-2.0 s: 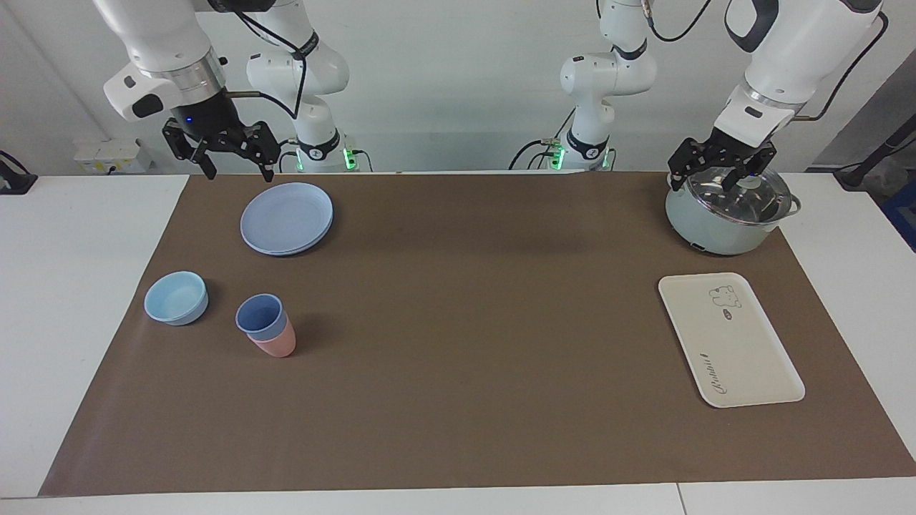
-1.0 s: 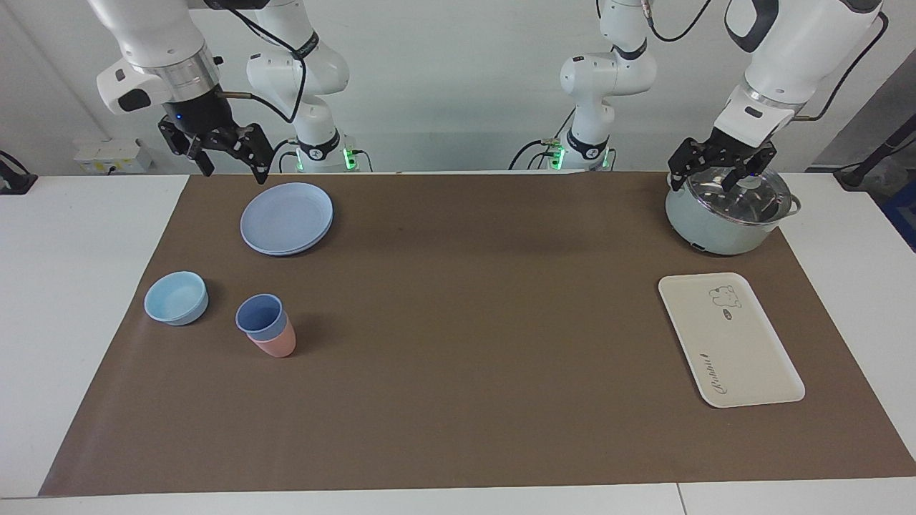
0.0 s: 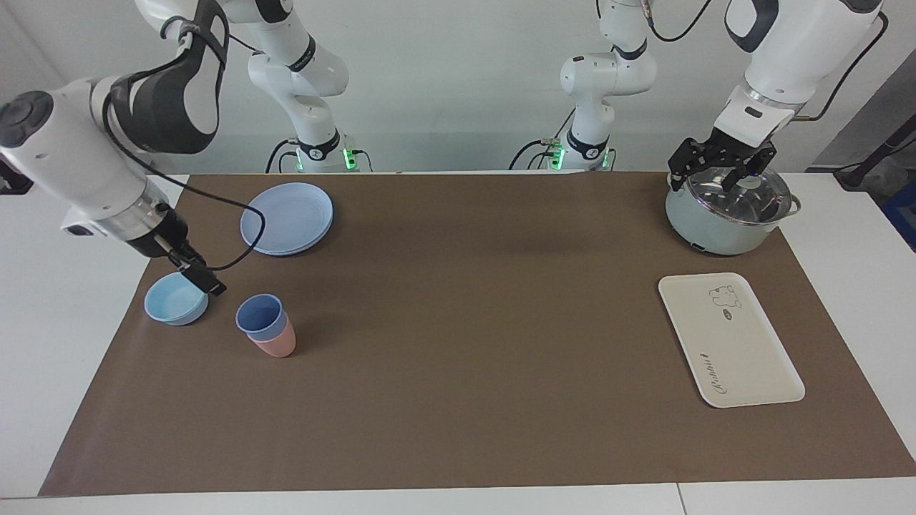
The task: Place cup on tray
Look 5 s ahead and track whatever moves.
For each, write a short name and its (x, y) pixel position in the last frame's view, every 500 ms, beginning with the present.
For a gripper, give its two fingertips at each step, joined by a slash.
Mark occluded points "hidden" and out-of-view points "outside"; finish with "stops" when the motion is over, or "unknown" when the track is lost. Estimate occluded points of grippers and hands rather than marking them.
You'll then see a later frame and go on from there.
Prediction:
blue cup: (266, 322) (266, 322) (266, 322) (266, 322) (275, 318) (297, 310) (351, 288) (425, 264) (469, 257) (482, 257) (481, 257)
pink cup: (272, 333) (272, 333) (272, 333) (272, 333) (281, 330) (303, 322) (355, 301) (424, 280) (467, 275) (479, 275) (478, 275)
robot's left gripper: (678, 186)/(725, 186) (678, 186)/(725, 186) (678, 186)/(725, 186) (678, 186)/(725, 186) (678, 186)/(725, 186) (678, 186)/(725, 186) (678, 186)/(725, 186) (621, 190)/(669, 192) (524, 214)/(565, 216) (498, 229)/(535, 231) (496, 254)/(517, 254)
robot's right gripper: (199, 263)/(221, 291) (207, 311)/(218, 344) (229, 331)/(236, 365) (255, 328)/(260, 362) (271, 324)/(273, 356) (294, 315)/(296, 344) (354, 291)/(361, 320) (420, 267)/(429, 296) (463, 263)/(469, 293) (472, 263)/(477, 292) (471, 263)/(477, 292)

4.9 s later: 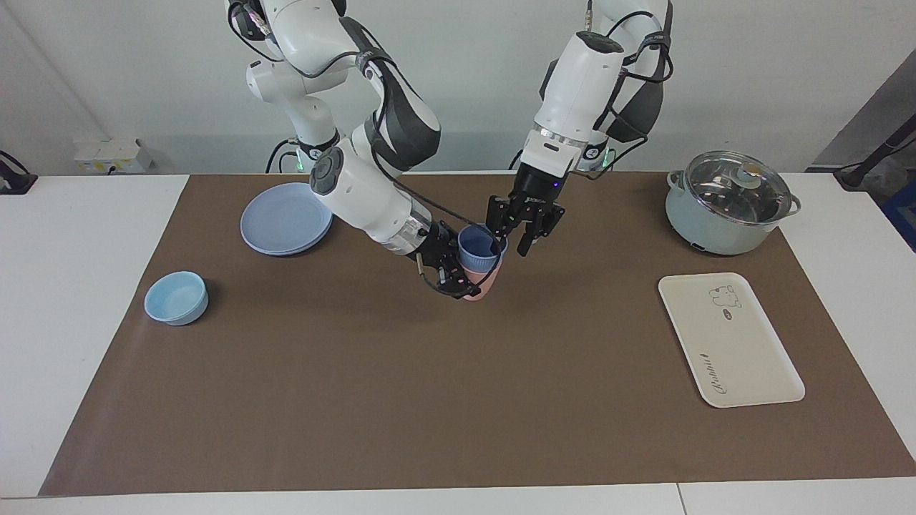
blue cup: (481, 257) (484, 251) (534, 227) (653, 239) (733, 287) (727, 312) stops
pink cup: (478, 275) (474, 278) (448, 285) (368, 310) (306, 329) (283, 333) (261, 337) stops
robot's left gripper: (495, 252)/(522, 253) (502, 250)/(505, 250) (549, 212)/(551, 212) (702, 227)/(704, 226) (771, 276)/(772, 275) (749, 304)/(751, 303) (743, 289)/(770, 282) (692, 236)/(740, 236) (646, 223)/(692, 227) (669, 208)/(717, 206) (700, 193)/(750, 191)
robot's right gripper: (471, 263)/(477, 292) (468, 267)/(472, 296) (453, 275)/(456, 305) (359, 304)/(353, 337) (306, 323)/(298, 354) (291, 325)/(281, 356) (264, 325)/(251, 361) (225, 321)/(228, 352) (207, 290)/(236, 309) (230, 243)/(274, 249) (209, 213)/(259, 218)

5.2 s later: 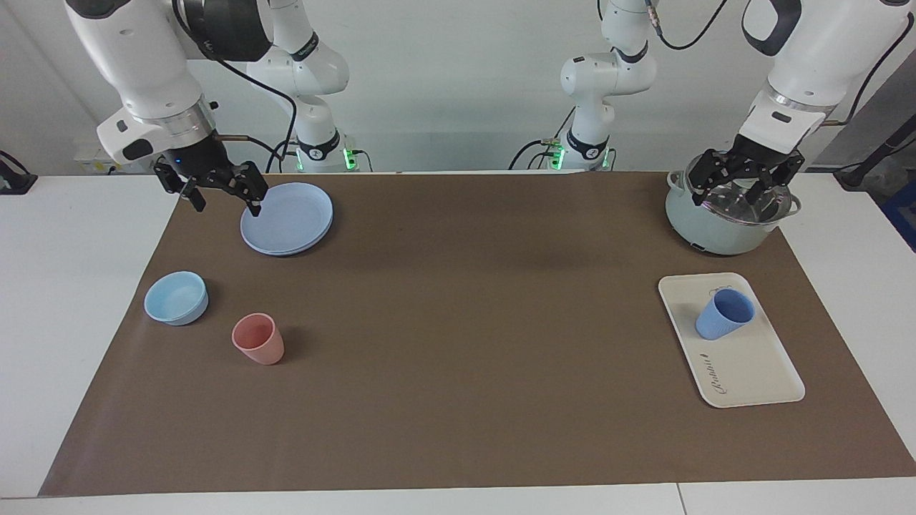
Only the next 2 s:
robot's left gripper: (700, 201)/(750, 199) (682, 207)/(732, 208) (670, 205)/(720, 205) (681, 202)/(730, 200) (684, 203)/(732, 200)
robot's right gripper: (204, 208)/(256, 212) (215, 210)/(268, 211) (217, 199)/(270, 199) (216, 189)/(269, 190) (217, 189)/(270, 190)

